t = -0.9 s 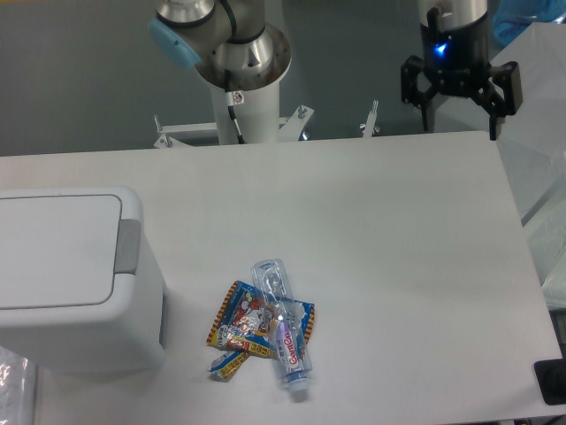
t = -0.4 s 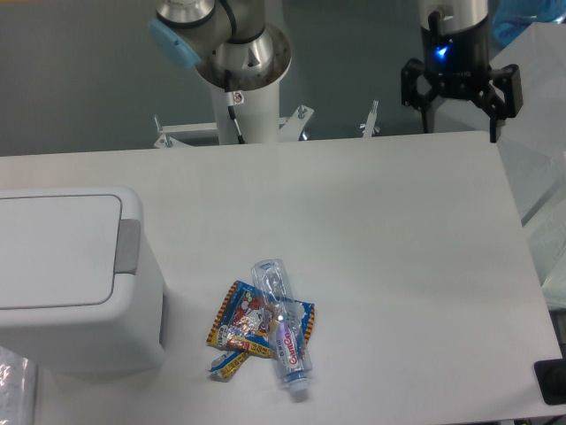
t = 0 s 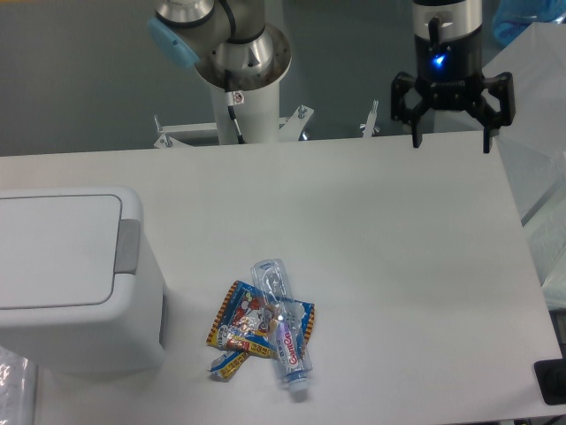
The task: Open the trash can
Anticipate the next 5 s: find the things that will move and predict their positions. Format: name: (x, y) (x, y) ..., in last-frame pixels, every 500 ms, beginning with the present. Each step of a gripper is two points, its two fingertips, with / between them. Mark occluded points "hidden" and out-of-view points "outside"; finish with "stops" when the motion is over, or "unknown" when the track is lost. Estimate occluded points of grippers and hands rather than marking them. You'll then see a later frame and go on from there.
gripper: (487, 149)/(421, 146) (456, 175)/(389, 174) (405, 213)/(335, 219) (319, 236)/(250, 243) (288, 241)/(220, 249) (245, 255)/(175, 260) (217, 257)/(147, 260) (205, 255)/(137, 257) stops

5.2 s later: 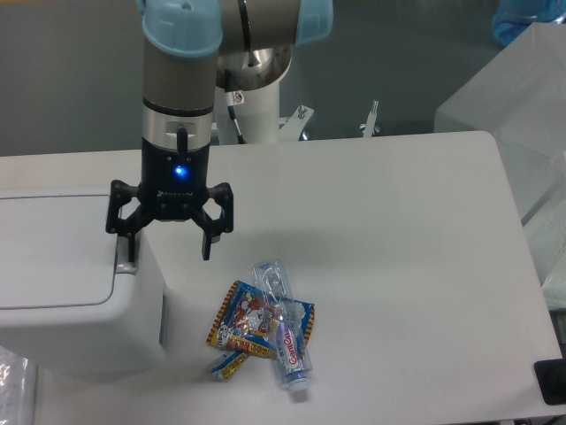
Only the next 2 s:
gripper: (204, 257)/(135, 259) (204, 258)/(136, 260) (204, 257)/(136, 259) (252, 246)/(178, 251) (414, 209)/(342, 222)

